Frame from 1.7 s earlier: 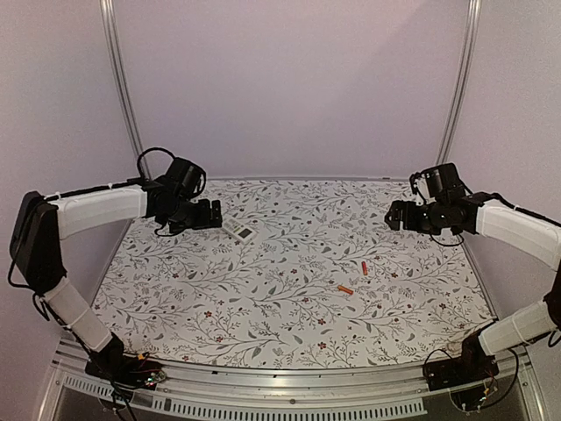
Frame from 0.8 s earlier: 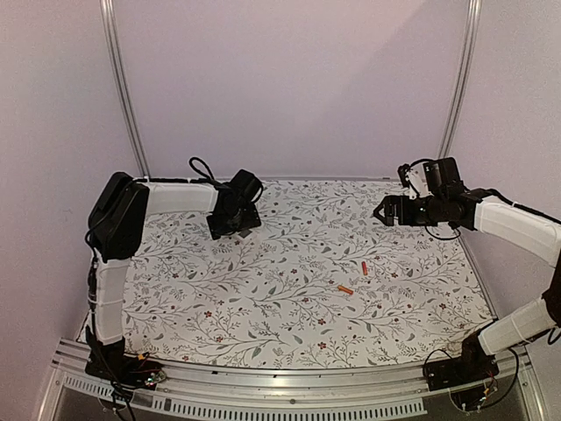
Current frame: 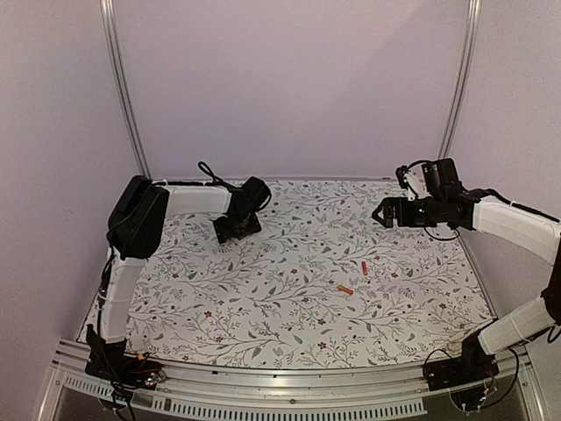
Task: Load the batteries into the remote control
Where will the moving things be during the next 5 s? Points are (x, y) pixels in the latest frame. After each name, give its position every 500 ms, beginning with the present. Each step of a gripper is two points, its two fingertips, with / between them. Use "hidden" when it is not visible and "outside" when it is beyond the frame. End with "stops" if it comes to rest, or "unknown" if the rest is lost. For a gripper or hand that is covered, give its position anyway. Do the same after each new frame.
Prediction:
white remote control: (238, 231) (236, 232) (234, 234) (242, 236) (260, 245) (274, 303) (280, 332) (288, 333) hidden (307, 296) (309, 255)
robot's left gripper: (224, 237)/(248, 230) (215, 247)/(240, 244) (224, 239)/(240, 238) (230, 246)/(247, 247) (246, 248)/(258, 250) (260, 310)/(264, 315) (265, 331)/(266, 336) (272, 334)/(276, 337) (278, 333)/(284, 335) (275, 325)/(284, 326) (233, 224)/(235, 237)
robot's right gripper: (373, 215)/(400, 215) (372, 217)/(398, 217) (368, 216)/(393, 216) (365, 222)/(387, 220) (336, 262)/(355, 238) (321, 315)/(330, 269) (313, 332)/(311, 295) (299, 336)/(294, 310) (295, 337)/(291, 321) (294, 325)/(293, 319) (319, 238)/(323, 232)

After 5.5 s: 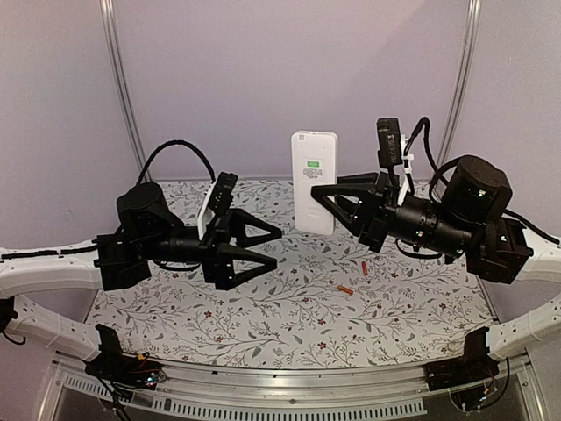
white remote control: (314, 182) (301, 195) (303, 215) (306, 247) (308, 272) (312, 284) (318, 287) (330, 268) (330, 228) (322, 211) (321, 207)
white battery cover: (315, 222) (301, 236) (296, 253) (288, 276) (284, 293) (287, 303) (290, 303) (297, 280) (298, 230) (292, 211) (292, 207)
robot's left gripper: (280, 234)/(276, 264) (304, 220)/(301, 237) (311, 233)/(310, 238) (288, 268)/(286, 274) (296, 295)/(295, 300) (302, 300)/(300, 305) (301, 306)/(299, 311) (290, 257)/(279, 293) (278, 213)/(292, 228) (299, 216)/(305, 222) (294, 205)/(298, 206)
robot's right gripper: (314, 188)/(316, 184) (299, 204)/(301, 201) (303, 215)/(309, 199) (327, 253)/(336, 226) (323, 288)/(328, 269) (320, 300)/(323, 285) (320, 297)/(321, 292) (335, 276)/(336, 272) (341, 220)/(343, 219) (328, 215)/(329, 214) (328, 211)/(329, 210)

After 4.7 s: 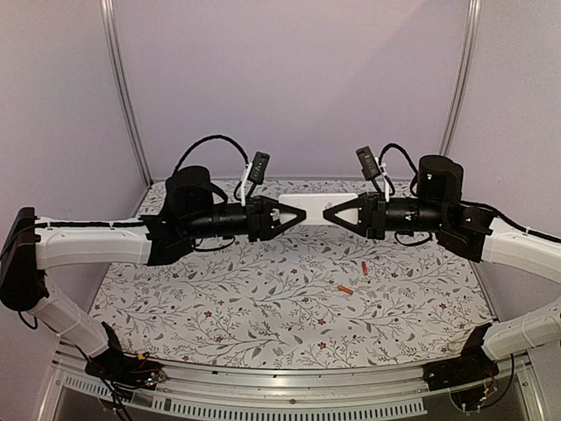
white remote control: (319, 209) (323, 205) (323, 207) (324, 206) (326, 206) (328, 205) (328, 207) (326, 206) (328, 205) (339, 206) (351, 216)
white battery cover: (289, 210) (294, 205) (295, 207) (296, 206) (299, 205) (301, 204) (302, 206) (301, 205) (301, 202) (284, 195) hidden
robot's left gripper: (299, 210)/(304, 214) (295, 204)/(297, 205) (293, 206)/(296, 206) (287, 208)/(294, 208) (289, 207)/(290, 207) (291, 208)/(292, 208) (294, 209)/(295, 209) (295, 207)/(296, 207) (296, 204)/(297, 204) (285, 193)/(285, 193) (253, 223)/(254, 224)
robot's right gripper: (326, 213)/(327, 212) (330, 210)/(331, 209) (330, 211)/(330, 211) (331, 210)/(332, 210) (332, 210)/(333, 210) (332, 210)/(333, 210) (332, 211)/(333, 211) (331, 210)/(332, 211) (333, 208)/(334, 208) (343, 209)/(345, 210) (358, 216)/(360, 217)

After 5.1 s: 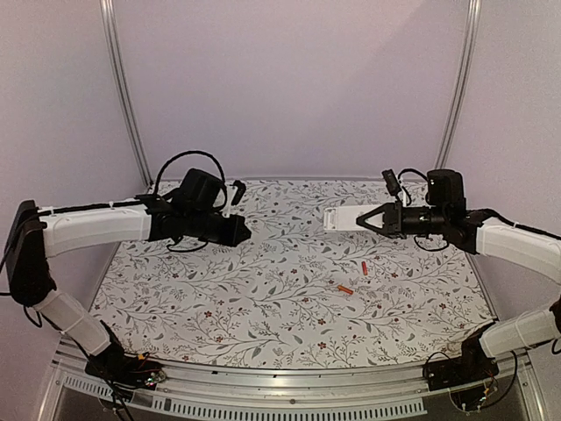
white remote control: (354, 218) (354, 246) (351, 253) (342, 263) (345, 257) (363, 244) (384, 239) (393, 237) (393, 238) (391, 241) (386, 241)
orange battery: (345, 289) (345, 289) (345, 289) (345, 289) (345, 289) (345, 289) (345, 289) (345, 289) (334, 294) (316, 302) (312, 305)
robot's left gripper: (249, 235)/(250, 235) (245, 271)/(246, 272) (247, 251)/(270, 259) (306, 238)/(314, 246) (322, 255)/(325, 260) (312, 245)/(322, 264) (341, 280)/(342, 297) (349, 282)/(348, 296) (343, 294)/(343, 297) (316, 303)/(316, 305) (311, 303)/(312, 310)
robot's right gripper: (359, 221)/(360, 222) (360, 247)/(361, 248) (359, 251)/(360, 252) (346, 270)/(347, 270) (347, 266)/(347, 266) (376, 241)/(378, 243) (396, 239)/(397, 241) (399, 238)/(400, 240) (399, 238)/(401, 240) (397, 240)/(399, 242) (393, 241)/(394, 243)

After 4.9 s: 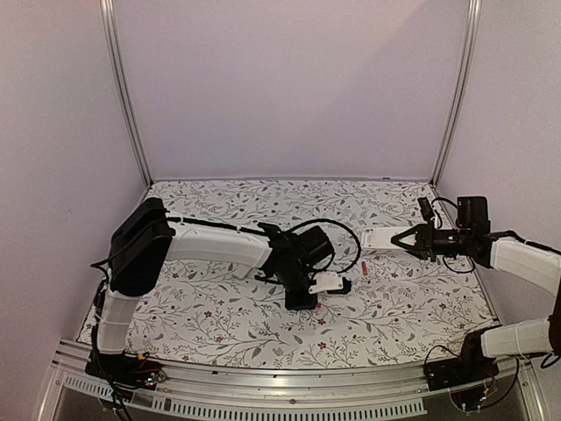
white remote control: (388, 239) (377, 249) (370, 256) (364, 258) (350, 259) (345, 259) (340, 255) (336, 237) (332, 225) (331, 224) (355, 253)
robot's left gripper: (311, 304)/(312, 309) (311, 308)/(311, 310) (303, 309)/(302, 323) (299, 281)/(300, 312) (302, 234)/(314, 268) (323, 249)/(334, 289) (325, 251)/(332, 273) (323, 236)/(338, 254) (323, 229)/(341, 243) (308, 219)/(339, 246) (301, 259)/(310, 283)
robot's right gripper: (393, 240)/(394, 242) (384, 249)/(386, 251) (374, 258)/(376, 260) (372, 260)/(374, 261) (355, 261)/(356, 262) (347, 261)/(348, 262) (342, 257)/(346, 259) (341, 231)/(348, 236) (333, 207)/(336, 212) (336, 210)/(338, 212) (356, 239)/(358, 241)

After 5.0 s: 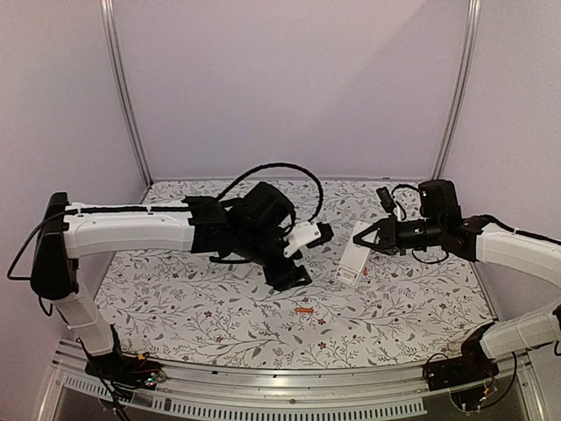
white remote control: (355, 253) (370, 263) (371, 264) (369, 267) (362, 270) (347, 276) (334, 279) (332, 278) stops
orange battery: (304, 310) (304, 310) hidden hidden hidden hidden (334, 289) (331, 292) (329, 295) (327, 296) (325, 298)
robot's left gripper: (301, 259)/(310, 283) (308, 296)/(309, 311) (309, 306)/(309, 316) (306, 309)/(306, 314) (294, 311)/(294, 313) (321, 277)/(321, 279) (338, 292)/(337, 294) (331, 294)/(331, 296) (330, 292)/(329, 299) (327, 291)/(325, 310) (321, 257)/(324, 294)
robot's right gripper: (356, 239)/(358, 241) (370, 250)/(372, 251) (372, 250)/(373, 252) (371, 253)/(372, 254) (370, 255)/(372, 256) (350, 262)/(352, 264) (331, 258)/(333, 259) (330, 257)/(331, 259) (330, 257)/(331, 259) (330, 257)/(331, 259) (328, 261)/(329, 263)

